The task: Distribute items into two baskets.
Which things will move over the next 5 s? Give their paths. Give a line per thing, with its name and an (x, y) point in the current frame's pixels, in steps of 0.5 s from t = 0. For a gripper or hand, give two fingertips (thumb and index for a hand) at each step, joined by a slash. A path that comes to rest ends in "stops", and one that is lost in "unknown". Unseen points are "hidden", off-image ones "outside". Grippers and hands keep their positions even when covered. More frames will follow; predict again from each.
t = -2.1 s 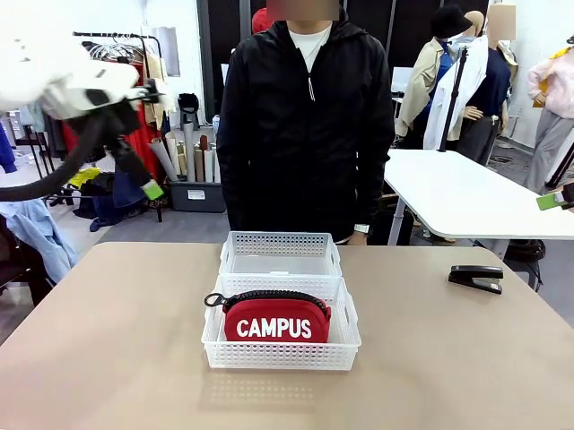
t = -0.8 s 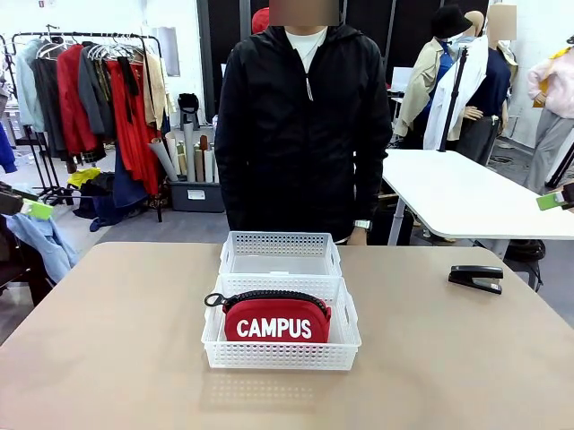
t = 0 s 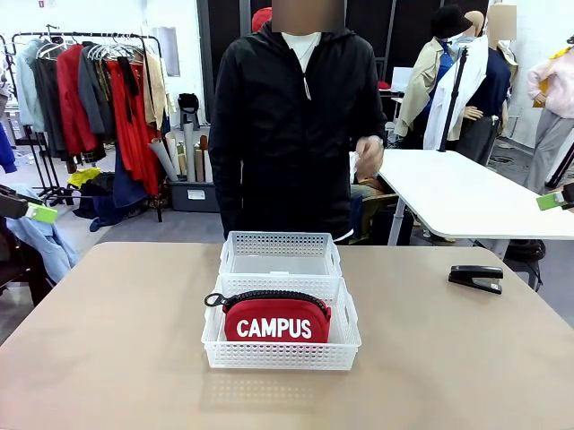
hand on the right: (358, 150)/(357, 176) (420, 195)/(453, 199) (415, 223)/(449, 236) (410, 219)/(444, 227) (411, 219)/(445, 227) (415, 221)/(450, 230) (424, 225)/(458, 236) (424, 227)/(458, 239) stops
robot's right gripper: (559, 206)/(537, 204) (559, 206)/(537, 204) (559, 206)/(537, 204) (559, 206)/(537, 204) (559, 206)/(537, 204) (541, 205)/(521, 210) (510, 217)/(499, 233) (497, 235)/(494, 255) (505, 239)/(506, 259) stops

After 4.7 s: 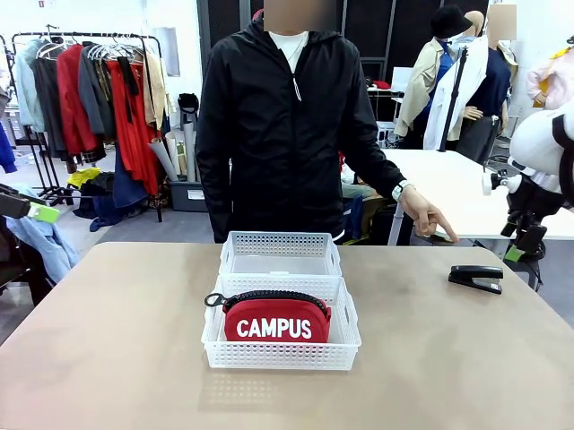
hand on the right: (422, 230)/(457, 242) (424, 230)/(458, 242) (425, 231)/(459, 242) (423, 232)/(457, 244) (422, 233)/(455, 245) (420, 234)/(453, 246) (418, 235)/(452, 247) (410, 236)/(441, 248) (375, 240)/(393, 251) (340, 244)/(344, 254) (332, 252)/(336, 263)
robot's right gripper: (505, 238)/(509, 259) (504, 239)/(507, 260) (493, 244)/(494, 264) (483, 253)/(482, 272) (484, 261)/(482, 279) (478, 267)/(477, 284) (475, 270)/(474, 287) (475, 273)/(475, 289) (474, 282)/(473, 290) (474, 282)/(474, 288) (476, 278)/(475, 284)

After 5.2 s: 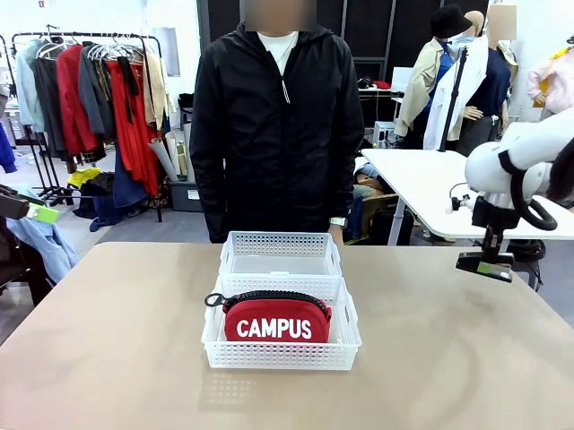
black stapler: (485, 266) (492, 244) (488, 228) (481, 222) (481, 223) (481, 223) (481, 223) (481, 223) (480, 223) (463, 218) (435, 209)
hand on the left: outside outside outside outside outside outside (296, 186)/(281, 210) (291, 197)/(275, 224) stops
robot's right gripper: (481, 270)/(481, 275) (495, 248)/(493, 252) (483, 227)/(483, 233) (475, 225)/(476, 231) (475, 226)/(476, 232) (475, 226)/(476, 232) (475, 226)/(476, 232) (475, 226)/(476, 232) (475, 226)/(476, 232) (461, 220)/(462, 226) (429, 209)/(432, 215)

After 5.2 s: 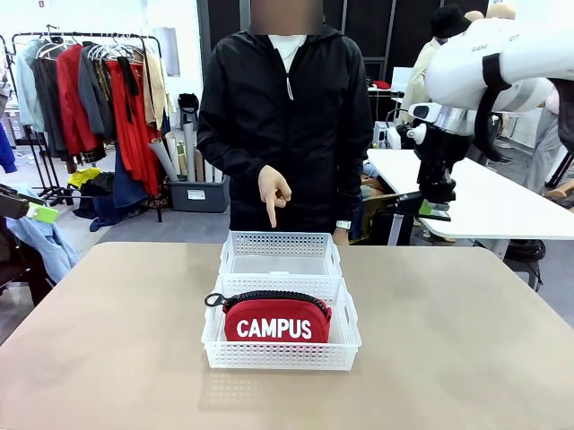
black stapler: (424, 205) (393, 207) (361, 209) (335, 216) (310, 224) (299, 233) (297, 241) (298, 251) (296, 260) (295, 267) (295, 270)
hand on the left: (289, 199)/(274, 227) (290, 199)/(274, 227) (290, 200)/(275, 227) (291, 200)/(276, 227) (291, 200)/(276, 227) (291, 200)/(276, 227) (290, 200)/(275, 227) (290, 200)/(274, 227) (253, 228)/(247, 245) outside outside
robot's right gripper: (419, 209)/(422, 215) (393, 217)/(397, 223) (360, 218)/(364, 223) (333, 216)/(337, 221) (306, 222)/(310, 226) (293, 241)/(297, 245) (295, 247)/(298, 251) (296, 255)/(299, 260) (294, 264)/(296, 269) (293, 273)/(295, 278) (294, 276)/(296, 282)

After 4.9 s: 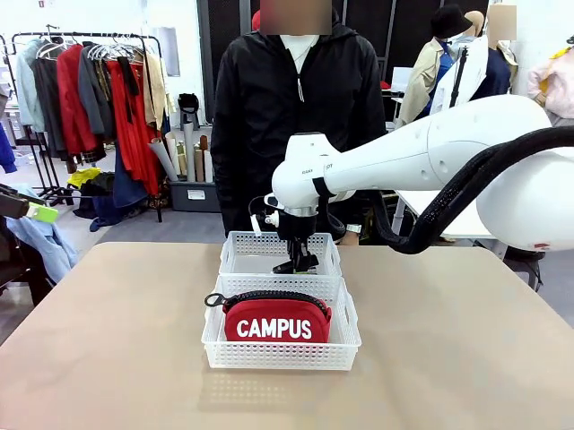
robot's right gripper: (294, 276)/(296, 282) (292, 270)/(296, 281) (295, 249)/(301, 267) (296, 244)/(303, 262) (296, 246)/(303, 264) (296, 246)/(303, 264) (300, 243)/(306, 261) (351, 209)/(353, 226) (420, 206)/(415, 218) (467, 217)/(457, 219) (477, 216)/(467, 214)

